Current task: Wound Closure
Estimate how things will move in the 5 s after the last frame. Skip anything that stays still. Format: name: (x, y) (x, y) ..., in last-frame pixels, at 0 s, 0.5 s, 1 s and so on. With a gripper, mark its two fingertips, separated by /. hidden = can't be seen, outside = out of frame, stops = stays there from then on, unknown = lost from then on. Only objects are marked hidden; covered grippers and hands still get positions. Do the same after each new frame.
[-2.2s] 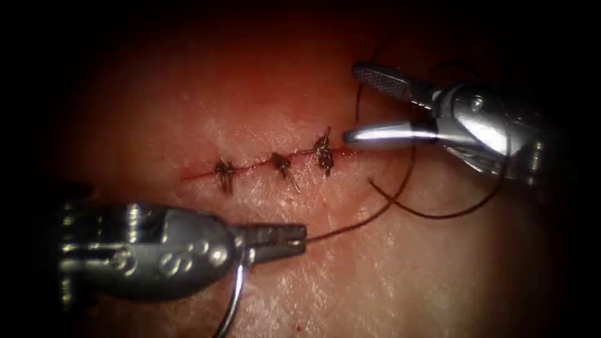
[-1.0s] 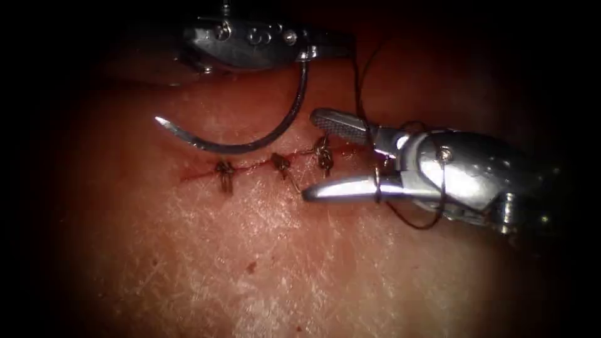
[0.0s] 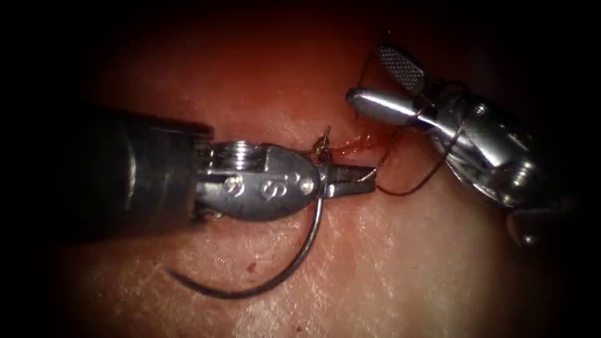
curved metal suture needle: (260, 263) (272, 272) (272, 243) (269, 231) (266, 230) hidden hidden hidden hidden hidden hidden
dark suture thread: (406, 130) (400, 124) (395, 119) (390, 117) (383, 116) (373, 113) (364, 112) (363, 118) (362, 125) (362, 130) (366, 130)
left gripper: (376, 173)/(375, 187) (390, 182)/(389, 196) (384, 157)/(383, 171) (379, 147)/(378, 161) (376, 147)/(376, 161) outside outside outside outside outside outside
right gripper: (380, 48)/(348, 95) (381, 53)/(349, 85) (377, 54)/(347, 81) (361, 60)/(342, 78) (349, 76)/(342, 87) (356, 102)/(351, 113) (363, 130)/(359, 140) (368, 163)/(363, 174) (372, 197)/(367, 208) (376, 225)/(370, 237) (378, 230)/(373, 241)

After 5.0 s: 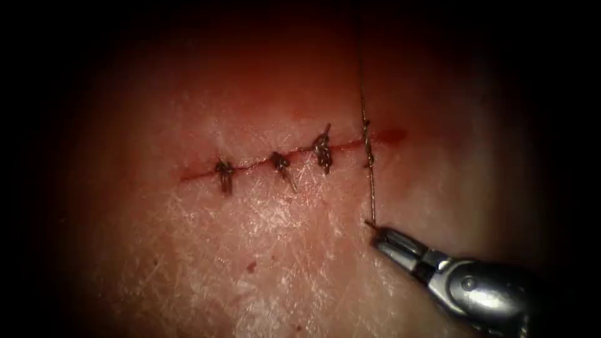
curved metal suture needle: hidden hidden hidden hidden (164, 160) (172, 203) (208, 200) (243, 188) (249, 199) (254, 209) (250, 218)
dark suture thread: (366, 130) (365, 132) (363, 134) (362, 128) (377, 127) (384, 132) (390, 133) (395, 136) (398, 149) (401, 162) (401, 167)
left gripper: outside outside outside outside (302, 50)/(303, 67) (308, 96)/(309, 112) (332, 108)/(332, 123) (356, 111)/(356, 124) (362, 123)/(361, 136) (367, 136)/(365, 148) (364, 144)/(362, 157)
right gripper: (378, 230)/(373, 241) (397, 240)/(383, 279) (415, 251)/(392, 316) (386, 177)/(361, 249) (342, 108)/(325, 159) (341, 72)/(329, 106) (351, 70)/(349, 105) (360, 89)/(369, 127) (362, 164)/(385, 200) (363, 239)/(401, 274) (369, 251)/(408, 283)

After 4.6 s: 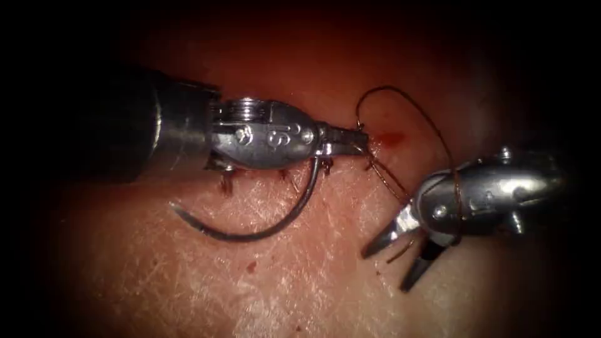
curved metal suture needle: (255, 211) (248, 220) (242, 231) (222, 254) (208, 312) hidden hidden hidden hidden hidden hidden
dark suture thread: (402, 164) (400, 167) (398, 169) (390, 169) (391, 163) (366, 180) (361, 180) (356, 161) (353, 175) (350, 183) (350, 188)
left gripper: (368, 138)/(366, 150) (363, 146)/(361, 158) (358, 155)/(356, 168) (340, 177)/(338, 190) (316, 237)/(316, 249) (300, 330)/(299, 337) outside outside outside outside outside
right gripper: (363, 254)/(404, 288) (370, 250)/(410, 282) (375, 242)/(408, 269) (385, 244)/(394, 253) (408, 190)/(415, 203) (385, 137)/(393, 149) (353, 92)/(362, 103) (343, 43)/(350, 54) (328, 57)/(333, 68) (317, 63)/(322, 73) (321, 69)/(325, 81)

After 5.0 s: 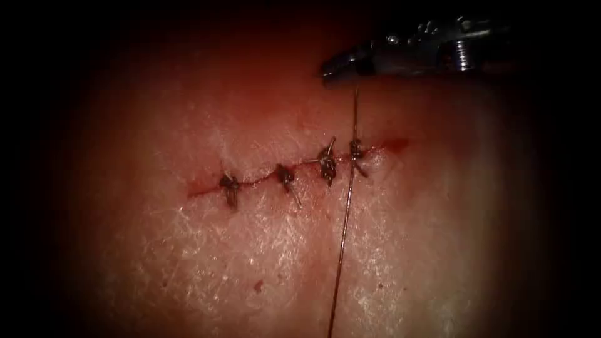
curved metal suture needle: hidden hidden hidden hidden (127, 310) (148, 256) (186, 221) (227, 255) (239, 274) (244, 272) (230, 246)
dark suture thread: (350, 188) (350, 189) (362, 187) (363, 201) (359, 184) (364, 164) (373, 160) (378, 155) (384, 138) (382, 131) (377, 130)
left gripper: outside outside outside outside (262, 199)/(261, 220) (285, 156)/(284, 174) (314, 141)/(314, 155) (342, 183)/(341, 196) (359, 199)/(357, 212) (363, 196)/(362, 209) (351, 173)/(350, 186)
right gripper: (321, 69)/(325, 81) (325, 73)/(329, 85) (381, 30)/(375, 58) (458, 19)/(454, 52) (363, 98)/(355, 154) (311, 152)/(303, 216) (325, 155)/(320, 216) (342, 113)/(328, 172) (357, 67)/(332, 115) (356, 53)/(326, 94) (358, 59)/(330, 91)

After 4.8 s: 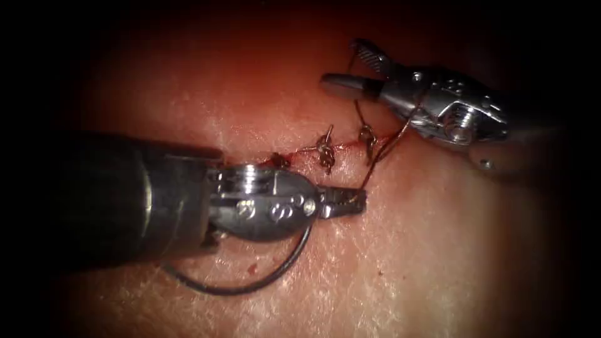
curved metal suture needle: (246, 270) (207, 210) (167, 150) hidden hidden hidden hidden hidden hidden hidden hidden
dark suture thread: (380, 127) (372, 135) (364, 143) (362, 133) (360, 126) (359, 122) (359, 118) (359, 118) (363, 127) (369, 133) (370, 136)
left gripper: (366, 194)/(365, 207) (327, 140)/(326, 153) (288, 85)/(286, 98) outside outside outside outside outside outside outside outside
right gripper: (356, 44)/(322, 81) (362, 80)/(342, 105) (367, 116)/(362, 130) (362, 147)/(357, 159) (364, 174)/(359, 186) (375, 187)/(368, 198) (381, 183)/(373, 195) (383, 185)/(376, 196) (388, 200)/(381, 211) (414, 172)/(401, 194) (470, 89)/(442, 139)

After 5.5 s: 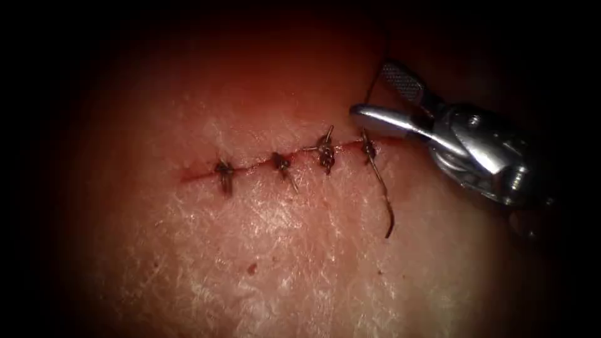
dark suture thread: (371, 136) (368, 136) (367, 135) (368, 134) (368, 134) (368, 135) (364, 136) (467, 93) (446, 125) (442, 134) (451, 131)
right gripper: (385, 65)/(352, 111) (362, 62)/(331, 106) (333, 71)/(306, 117) (327, 71)/(302, 118) (321, 74)/(298, 121) (316, 76)/(294, 123) (314, 89)/(292, 136) (323, 96)/(317, 115) (399, 79)/(388, 116) (455, 91)/(444, 133) (493, 108)/(483, 147)

